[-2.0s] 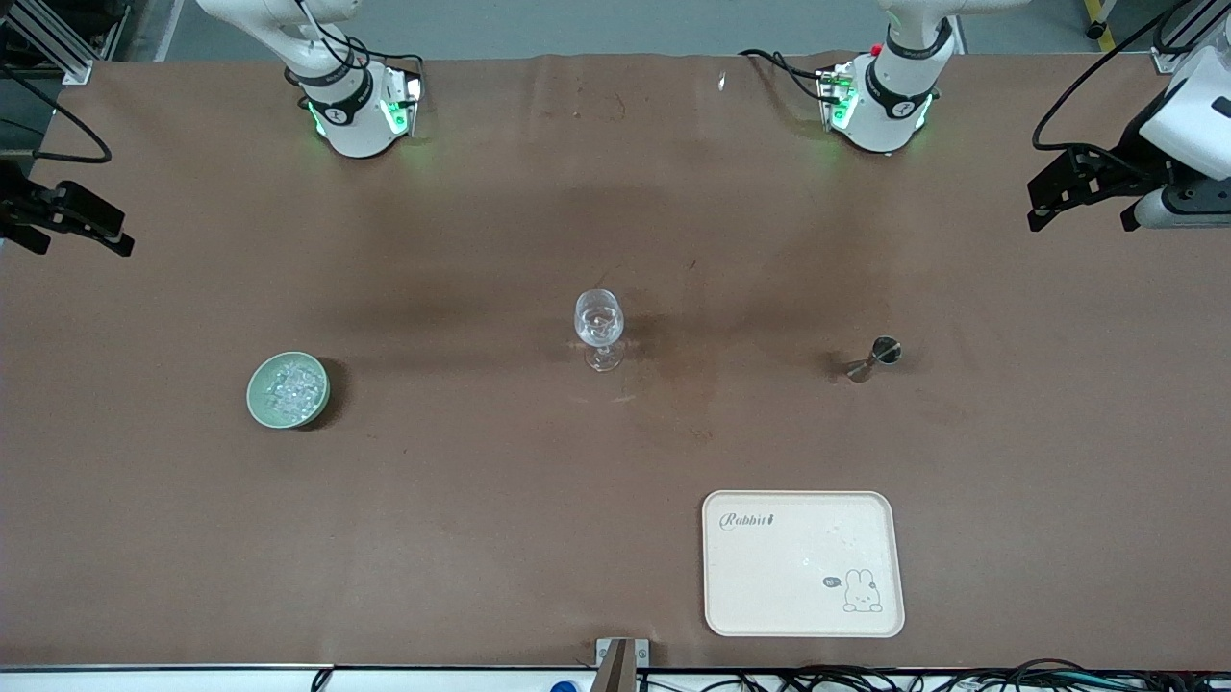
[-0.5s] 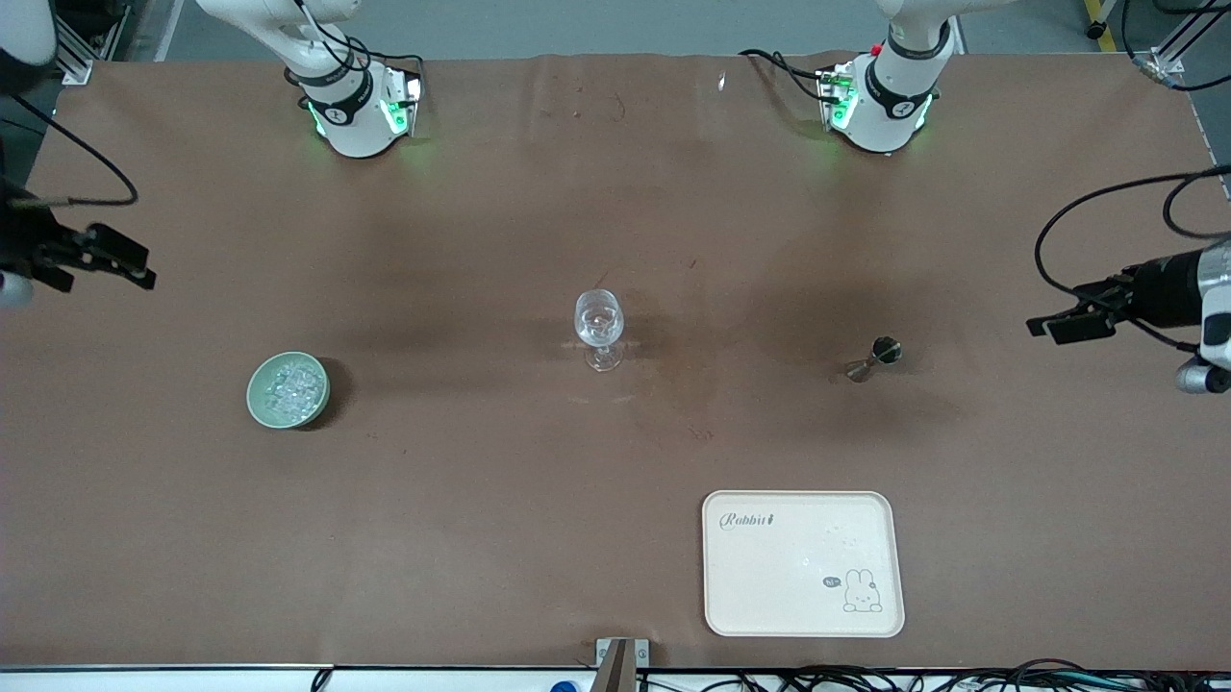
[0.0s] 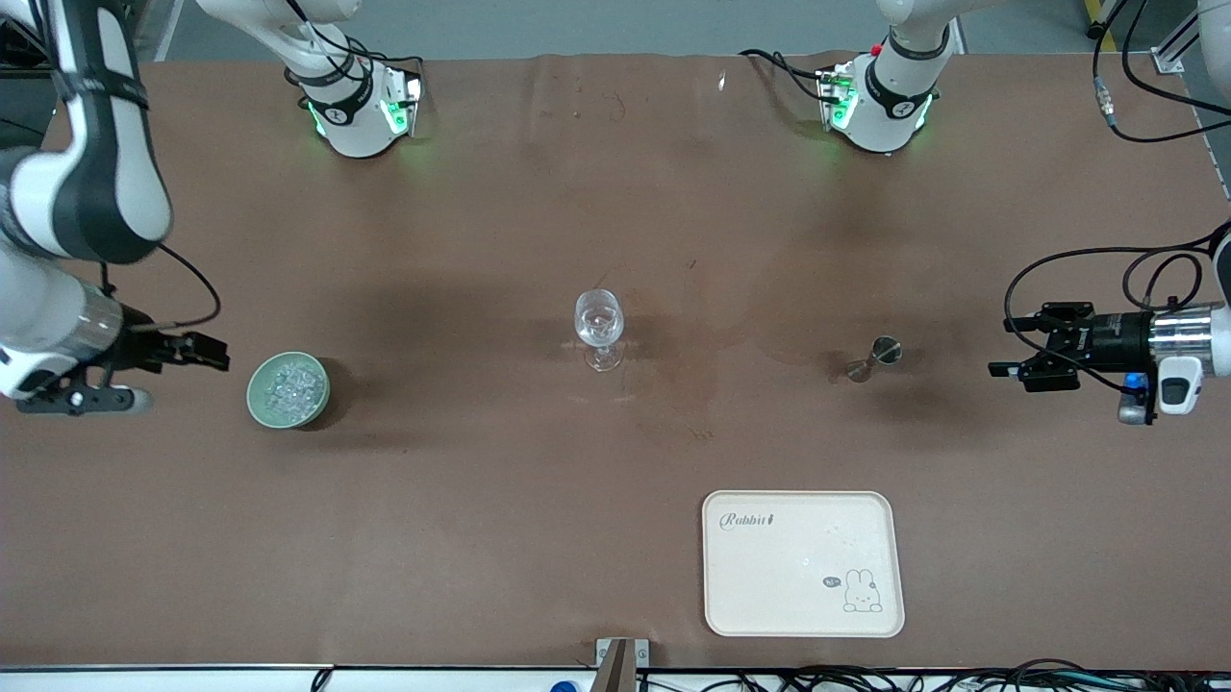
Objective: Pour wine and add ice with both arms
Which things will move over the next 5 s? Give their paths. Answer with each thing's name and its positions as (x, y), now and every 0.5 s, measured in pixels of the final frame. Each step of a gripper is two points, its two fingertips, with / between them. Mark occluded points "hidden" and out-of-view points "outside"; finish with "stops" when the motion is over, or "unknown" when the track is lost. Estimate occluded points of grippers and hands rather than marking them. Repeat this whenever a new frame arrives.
metal jigger: (873, 359) (873, 359) (873, 359) (873, 359) (873, 359) (873, 359) (873, 359) (873, 360) (871, 361) (863, 365) (851, 371)
clear ice cube: (300, 386) (300, 386) (300, 386) (300, 386) (300, 386) (300, 386) (298, 386) (267, 371) (204, 343) (151, 266) (114, 250)
robot's left gripper: (990, 369)/(1003, 328) (950, 374)/(957, 331) (921, 382)/(924, 337) (906, 380)/(910, 335) (888, 379)/(892, 337) (876, 378)/(881, 339) (868, 378)/(872, 342) (863, 375)/(867, 347) (863, 370)/(864, 354) (856, 370)/(857, 359) (842, 379)/(843, 368)
robot's right gripper: (160, 365)/(222, 363) (213, 390)/(266, 390) (241, 396)/(287, 396) (255, 393)/(296, 393) (269, 391)/(309, 390) (273, 388)/(308, 388) (285, 389)/(297, 389) (260, 374)/(273, 374) (188, 342)/(204, 342) (135, 262)/(153, 261) (100, 244)/(120, 244)

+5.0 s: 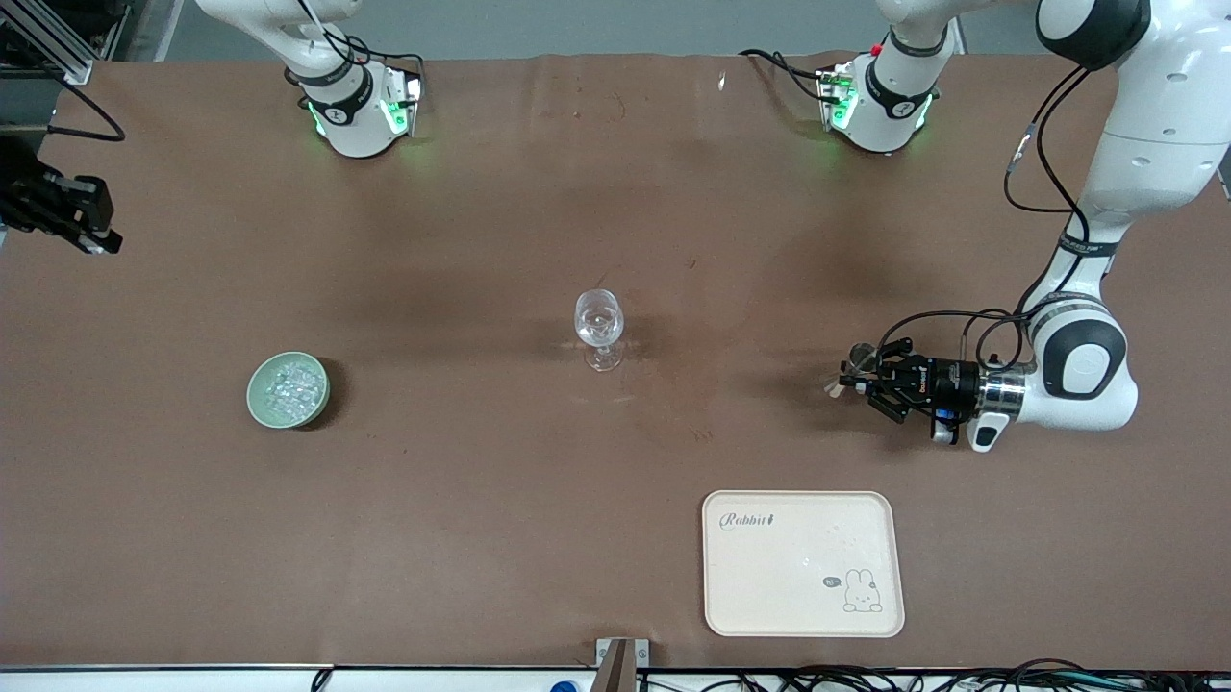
metal jigger: (850, 371) (818, 359) (742, 350) (677, 333) (645, 323) (632, 315) (628, 311) (627, 308) stops
clear ice cube: (112, 250) (114, 281) (128, 282) (243, 279) (426, 291) (498, 297) stops
robot's left gripper: (840, 379)/(841, 367) (805, 367)/(807, 356) (728, 359)/(731, 347) (671, 345)/(674, 332) (639, 337)/(642, 325) (639, 328)/(642, 316) (632, 321)/(635, 309) stops
robot's right gripper: (98, 246)/(118, 246) (99, 277)/(119, 277) (113, 277)/(133, 277) (229, 275)/(247, 275) (420, 294)/(437, 296) (486, 293)/(503, 295) (480, 296)/(496, 299) stops

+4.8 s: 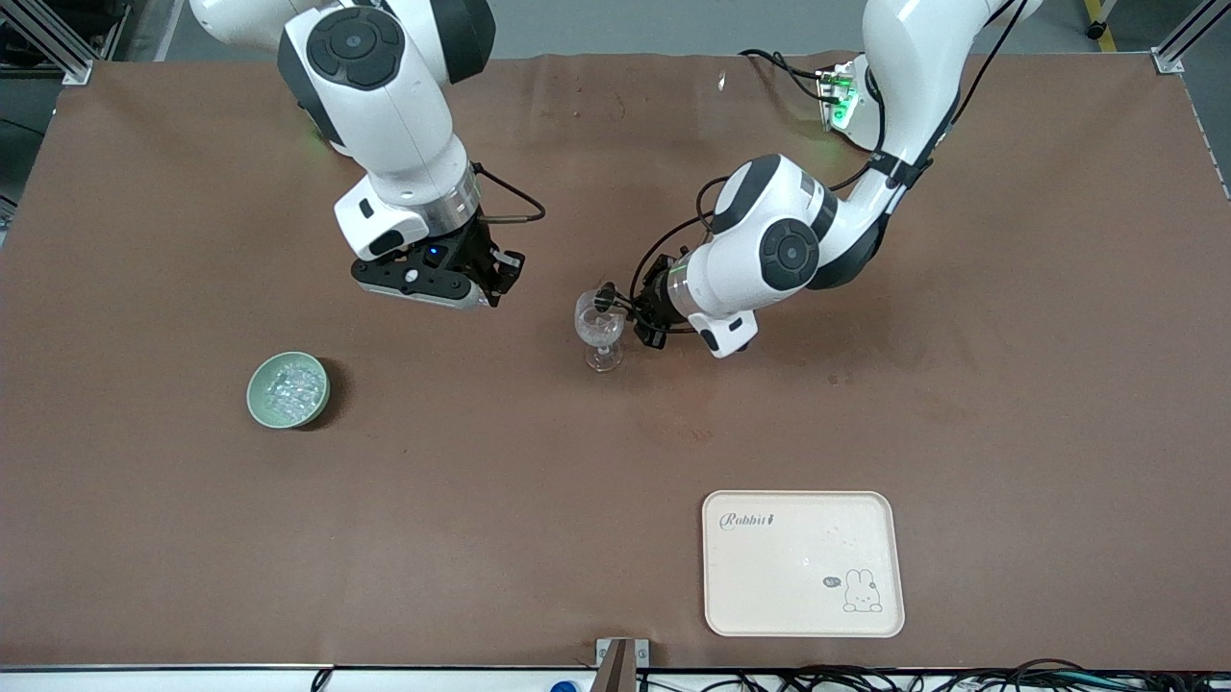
metal jigger: (619, 302) (619, 304) (643, 328) (734, 415) (827, 486) (852, 510) (859, 530) (854, 532) stops
clear ice cube: (496, 302) (496, 302) (511, 300) (557, 302) (585, 305) (595, 309) (600, 311) (600, 315) stops
robot's left gripper: (631, 317)/(633, 305) (631, 320)/(634, 307) (643, 334)/(646, 321) (733, 431)/(733, 416) (819, 502)/(815, 488) (845, 524)/(840, 511) (852, 545)/(846, 532) (849, 547)/(842, 535) (844, 546)/(836, 531) (873, 562)/(847, 510) (936, 514)/(929, 457)
robot's right gripper: (478, 298)/(494, 301) (478, 298)/(494, 301) (487, 298)/(503, 300) (545, 299)/(561, 300) (564, 305)/(579, 305) (571, 306)/(586, 307) (579, 301)/(595, 301) (580, 301)/(600, 301) (562, 302)/(611, 303) (473, 352)/(536, 354) (325, 370)/(397, 370)

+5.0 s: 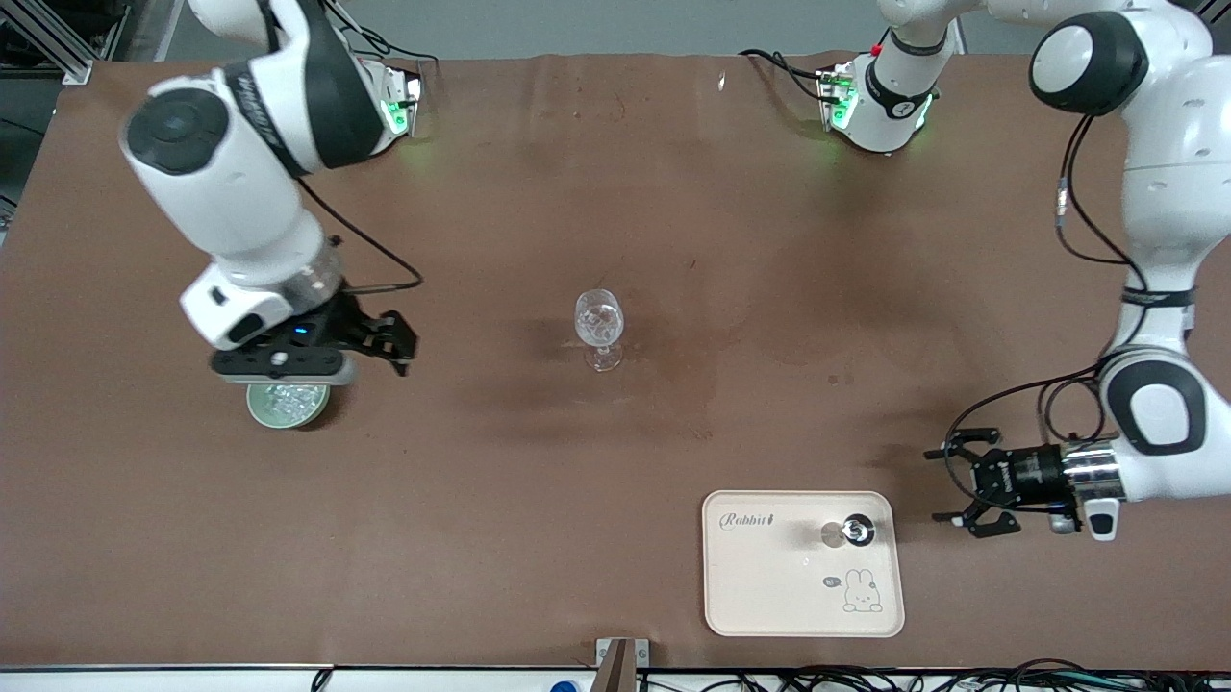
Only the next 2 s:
robot's left gripper: (933, 517)/(924, 460) (988, 463)/(1003, 409) (1034, 405)/(1087, 374) (1070, 317)/(1148, 306) (1031, 237)/(1116, 232)
robot's right gripper: (334, 371)/(405, 371) (178, 310)/(257, 316) (64, 264)/(151, 267) (26, 245)/(112, 249) (44, 239)/(129, 243)

